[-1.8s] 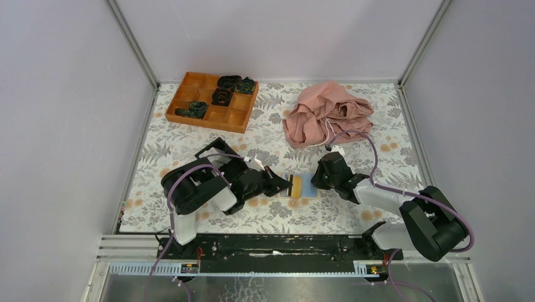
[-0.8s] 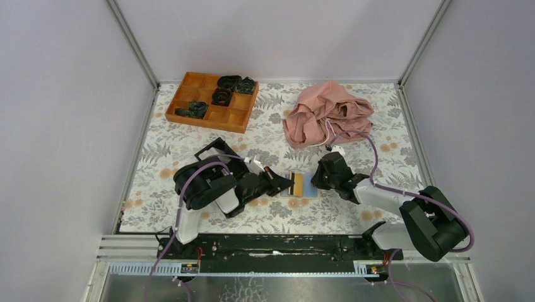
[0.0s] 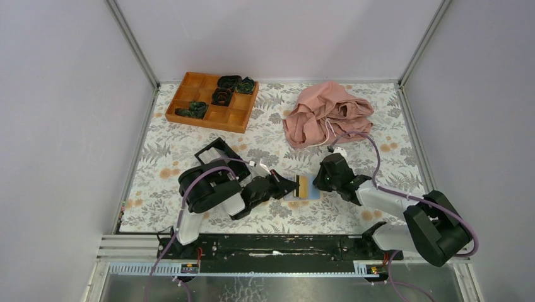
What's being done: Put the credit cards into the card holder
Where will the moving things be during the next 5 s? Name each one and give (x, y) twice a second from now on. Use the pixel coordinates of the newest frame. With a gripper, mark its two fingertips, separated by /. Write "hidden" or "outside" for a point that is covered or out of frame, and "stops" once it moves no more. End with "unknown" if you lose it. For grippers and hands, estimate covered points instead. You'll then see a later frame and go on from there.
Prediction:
beige card holder with blue pockets: (301, 188) (303, 189) (305, 189) (306, 190) (307, 190) (307, 190) hidden hidden (294, 196) stops
gold card with black stripe: (302, 187) (304, 188) (309, 188) (313, 189) (315, 189) (316, 189) hidden hidden (305, 193) stops
robot's left gripper: (298, 182)/(298, 182) (301, 183)/(301, 183) (304, 184)/(304, 184) (308, 187)/(310, 186) (310, 187)/(316, 185) (314, 186)/(320, 185) (306, 191)/(318, 190) (293, 190)/(314, 190) (280, 176)/(302, 175) (242, 178)/(261, 172) (221, 177)/(239, 168)
robot's right gripper: (314, 182)/(314, 182) (321, 183)/(323, 183) (326, 186)/(328, 186) (326, 186)/(328, 187) (328, 187)/(330, 187) (329, 186)/(331, 187) (325, 189)/(327, 189) (323, 189)/(325, 190) (319, 179)/(323, 180) (291, 160)/(303, 159) (249, 136)/(268, 127)

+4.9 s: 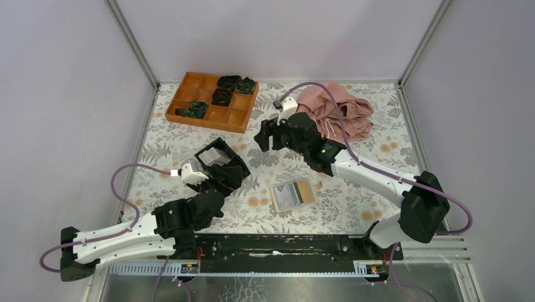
white card with black stripe: (215, 156) (215, 156) (215, 156) hidden hidden (215, 157) (214, 158) (214, 158) (213, 158) (216, 154) (227, 152)
robot's left gripper: (223, 177)/(240, 168) (212, 179)/(229, 168) (204, 185)/(220, 172) (202, 174)/(219, 161) (208, 177)/(224, 165) (207, 179)/(219, 167) (206, 185)/(217, 172) (205, 184)/(215, 172) (204, 184)/(215, 172) (203, 183)/(214, 170) (205, 174)/(216, 162)
robot's right gripper: (255, 137)/(271, 131) (227, 138)/(241, 126) (210, 157)/(222, 147) (209, 156)/(220, 147) (212, 159)/(222, 151) (212, 158)/(220, 153) (214, 157)/(218, 154) (214, 156)/(217, 155) (216, 153)/(217, 153) (219, 146)/(219, 146) (230, 146)/(230, 146)

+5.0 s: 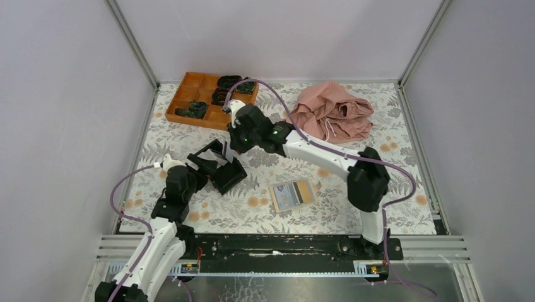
white card with black stripe: (227, 152) (254, 168) (266, 181) (270, 192) (272, 197) stops
black open box: (217, 167) (227, 163) stops
robot's left gripper: (206, 173)/(217, 161) (223, 164)/(232, 159) (241, 169)/(248, 170) (260, 182)/(266, 186) (267, 184)/(271, 189) (271, 190)/(272, 191) (272, 192)/(272, 192) (267, 189)/(267, 189) (267, 196)/(267, 196) stops
robot's right gripper: (232, 147)/(232, 147) (260, 163)/(260, 163) (272, 179)/(272, 179) (277, 186)/(277, 186) (279, 189)/(279, 189) (279, 187)/(279, 187) (280, 185)/(280, 185) (278, 182)/(285, 179) (295, 173)/(297, 173) (300, 179)/(300, 179) (300, 182)/(300, 182)

